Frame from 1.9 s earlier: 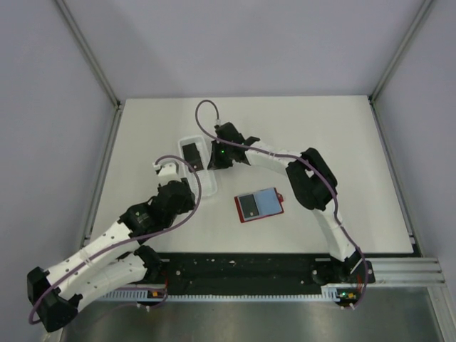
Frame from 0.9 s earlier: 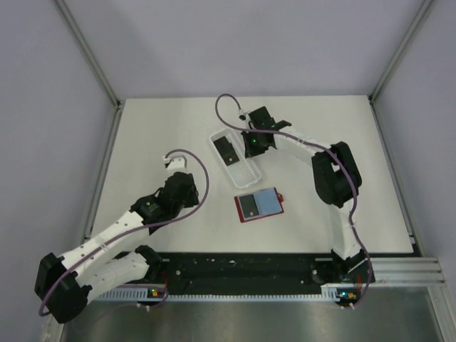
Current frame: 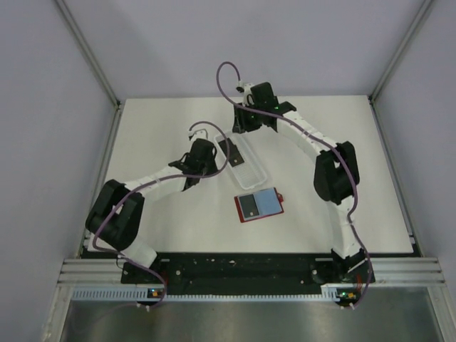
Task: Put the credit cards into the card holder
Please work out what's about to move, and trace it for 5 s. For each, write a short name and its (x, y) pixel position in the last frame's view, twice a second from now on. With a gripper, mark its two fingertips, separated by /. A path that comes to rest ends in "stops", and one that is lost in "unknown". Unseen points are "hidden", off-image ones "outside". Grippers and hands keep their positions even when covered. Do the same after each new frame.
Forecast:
robot's left gripper: (214, 168)/(215, 168) (221, 159)/(221, 159) stops
robot's right gripper: (233, 131)/(240, 130) (233, 144)/(239, 142) (233, 150)/(238, 149) (231, 149)/(237, 148) (232, 150)/(237, 149) (229, 151)/(234, 150) (226, 151)/(231, 150) (226, 152)/(230, 151) (226, 152)/(229, 151) (224, 154)/(227, 153) (227, 151)/(232, 150)

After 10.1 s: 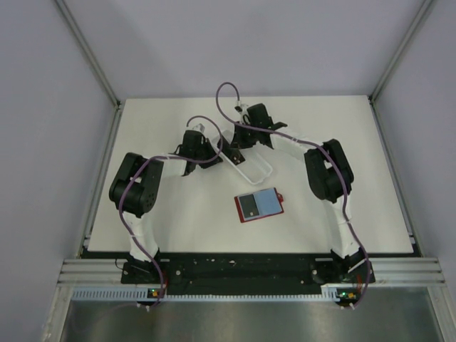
black credit card: (231, 150) (234, 148) (235, 144) (236, 136) (237, 134) (236, 136) (235, 138) (234, 141) (233, 142) (232, 139) (233, 138)
stack of black credit cards: (231, 152) (233, 152) (234, 151) (234, 151) (234, 151) (234, 151) (236, 151) (237, 152) (240, 153) stops
robot's left gripper: (221, 160)/(221, 160) (221, 158)/(222, 157) (220, 147)/(227, 145) (221, 141)/(228, 138) (223, 136)/(230, 132) (224, 130)/(230, 127) (226, 130)/(230, 129) (228, 133)/(228, 133) (228, 136)/(228, 136) (228, 134)/(228, 134) (231, 133)/(231, 133)
robot's right gripper: (230, 148)/(230, 148) (236, 148)/(236, 148) (239, 143)/(239, 143) (242, 133)/(242, 133) (241, 133)/(241, 133) (240, 135)/(240, 135) (239, 135)/(239, 135) (241, 142)/(241, 142) (242, 144)/(244, 146) (241, 137)/(245, 139) (239, 138)/(242, 140)

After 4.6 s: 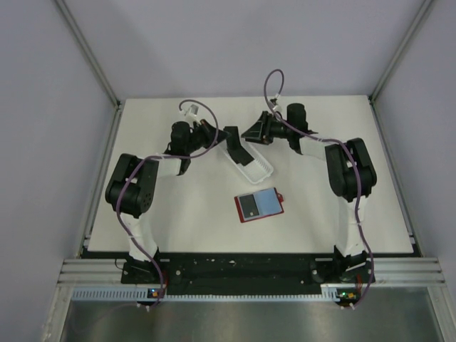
robot's right gripper: (241, 137)/(244, 139) (239, 138)/(241, 140) (238, 136)/(238, 136) (237, 135)/(237, 135) (236, 136)/(236, 136) (237, 137)/(238, 138) (239, 144)/(240, 145) stops

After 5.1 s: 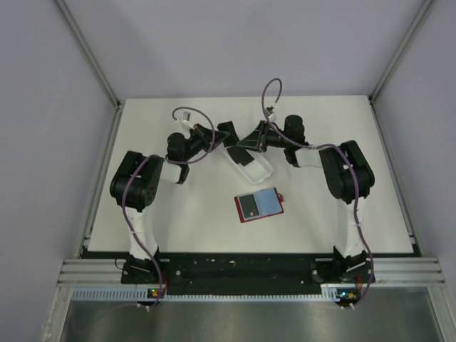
black credit card: (228, 134) (228, 134) (227, 135) (227, 134) (227, 134) (227, 133) (228, 135) (228, 136) (231, 139) (236, 145) (237, 151)
robot's left gripper: (229, 133)/(229, 133) (228, 133)/(228, 132) (228, 134)/(228, 134) (227, 133)/(227, 133) (227, 133)/(227, 133) (227, 132)/(227, 132) (227, 132)/(227, 132) (227, 135)/(228, 133) (228, 140)/(229, 136) (229, 140)/(231, 136) (228, 144)/(231, 138)
robot's right gripper: (236, 145)/(236, 146) (233, 146)/(233, 146) (233, 145)/(233, 146) (233, 146)/(234, 147) (233, 146)/(234, 148) (233, 146)/(234, 147) (233, 146)/(233, 146) (234, 147)/(234, 147) (239, 150)/(239, 150) (244, 153)/(244, 153) (249, 160)/(249, 160)

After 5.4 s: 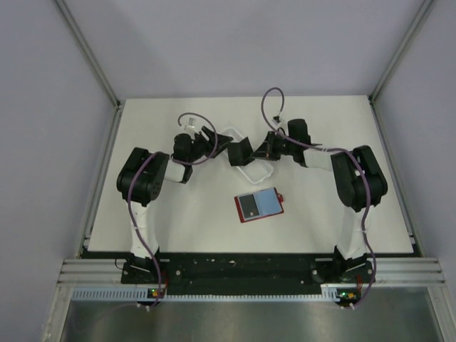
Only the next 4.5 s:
black credit card: (237, 153) (246, 145) (247, 139) (244, 133) (243, 137) (244, 146) (247, 160) (249, 174) (250, 188) (252, 197)
robot's left gripper: (227, 144)/(231, 138) (227, 143)/(232, 136) (224, 138)/(232, 129) (223, 134)/(231, 125) (234, 135)/(238, 129) (239, 133)/(239, 133) (245, 169)/(245, 169) (242, 189)/(242, 189) (248, 195)/(248, 195) (249, 195)/(249, 195)
robot's right gripper: (251, 156)/(251, 156) (254, 153)/(254, 153) (255, 147)/(255, 147) (252, 144)/(252, 144) (249, 143)/(249, 143) (251, 144)/(252, 144) (262, 166)/(266, 164) (262, 190)/(267, 187) (259, 193)/(263, 192) (256, 193)/(258, 192)

